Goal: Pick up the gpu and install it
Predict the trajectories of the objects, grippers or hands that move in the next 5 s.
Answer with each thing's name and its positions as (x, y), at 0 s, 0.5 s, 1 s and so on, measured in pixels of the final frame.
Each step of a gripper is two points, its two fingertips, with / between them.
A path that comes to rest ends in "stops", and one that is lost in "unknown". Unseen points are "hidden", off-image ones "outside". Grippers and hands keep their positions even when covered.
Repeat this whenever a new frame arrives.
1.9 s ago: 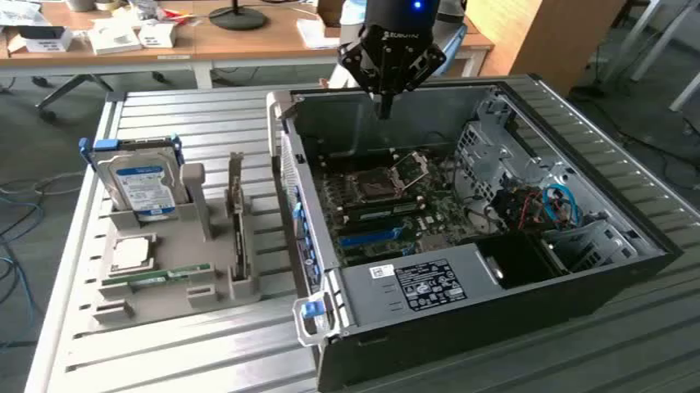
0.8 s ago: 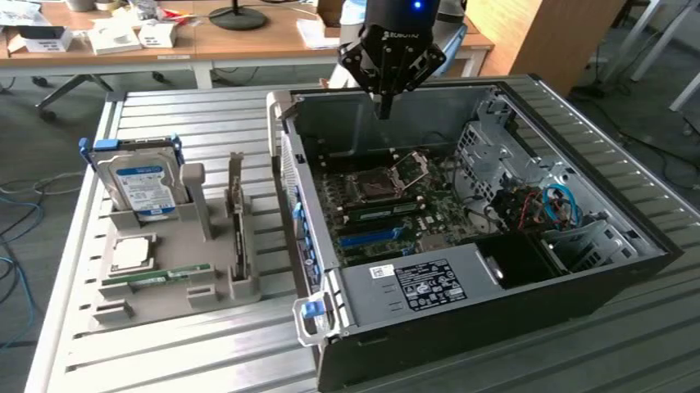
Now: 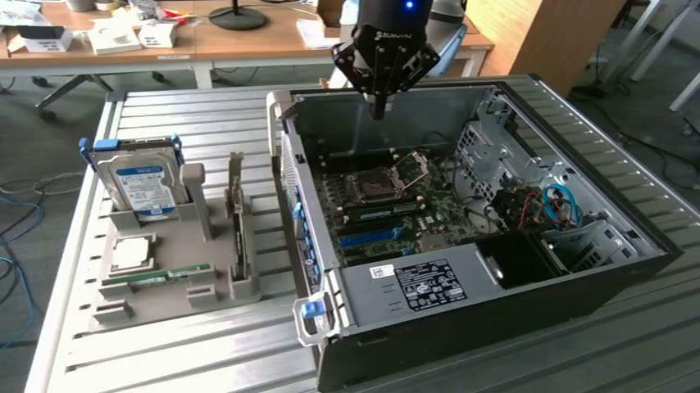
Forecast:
gripper: (375, 117)/(374, 117) (366, 118)/(366, 118) (357, 119)/(357, 119) (348, 120)/(348, 120) (339, 121)/(339, 121) (331, 121)/(330, 121) (321, 122)/(321, 122) (312, 123)/(311, 123) (302, 123)/(302, 123) (293, 124)/(293, 124) (284, 124)/(283, 124)

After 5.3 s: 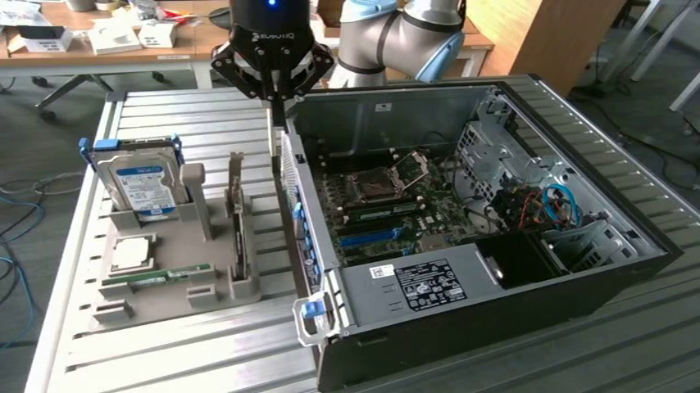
gripper: (278, 125)/(277, 125) (268, 125)/(268, 125) (258, 126)/(257, 126) (246, 127)/(245, 127) (235, 128)/(235, 128) (233, 128)/(233, 128) (233, 128)/(233, 128) (233, 129)/(232, 129) (231, 132)/(231, 132) (230, 135)/(229, 135) (228, 138)/(228, 138)

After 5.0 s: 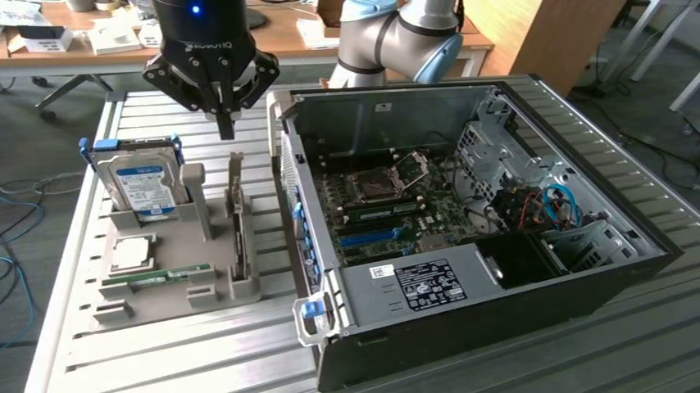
gripper: (228, 138)/(228, 138) (227, 142)/(227, 142) (226, 145)/(226, 145) (225, 148)/(225, 148) (224, 151)/(224, 151) (223, 154)/(223, 154) (222, 156)/(222, 156) stops

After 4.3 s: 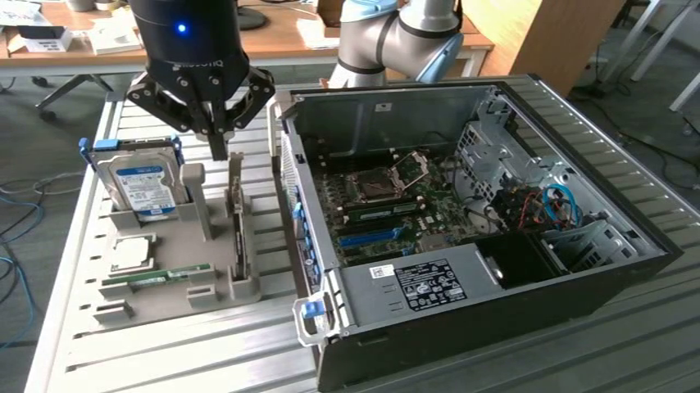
gripper: (222, 159)/(221, 159) (222, 159)/(221, 159) (222, 159)/(221, 159) (222, 159)/(221, 159) (231, 158)/(211, 160) (236, 158)/(206, 160) (237, 160)/(207, 162) (238, 166)/(208, 168) (238, 172)/(210, 174) (239, 177)/(211, 180) (240, 183)/(212, 185)

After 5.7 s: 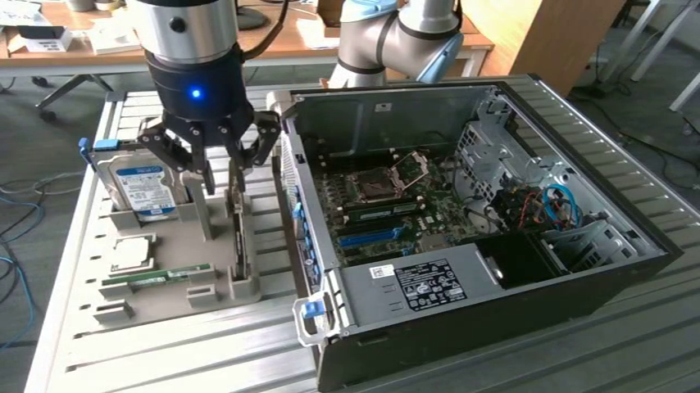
gripper: (241, 190)/(214, 193) (242, 195)/(215, 198) (243, 200)/(216, 203) (244, 205)/(217, 207) (244, 209)/(219, 212) (245, 214)/(220, 217) (246, 217)/(220, 220) (246, 217)/(220, 220) (248, 217)/(217, 220) stops

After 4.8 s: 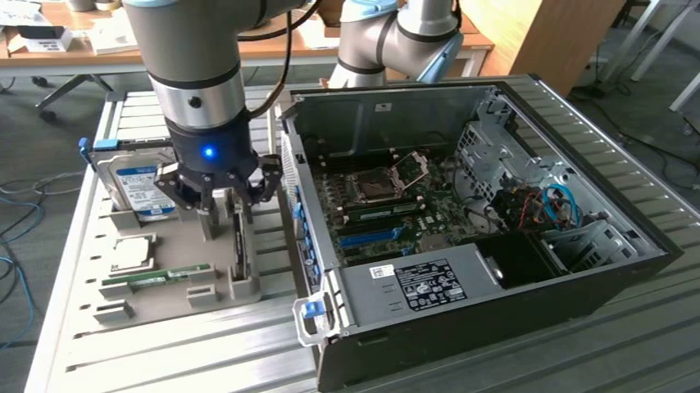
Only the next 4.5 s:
gripper: (249, 221)/(219, 225) (250, 222)/(219, 225) (254, 221)/(224, 225) (255, 224)/(225, 228) (255, 228)/(226, 232) (256, 231)/(227, 235) stops

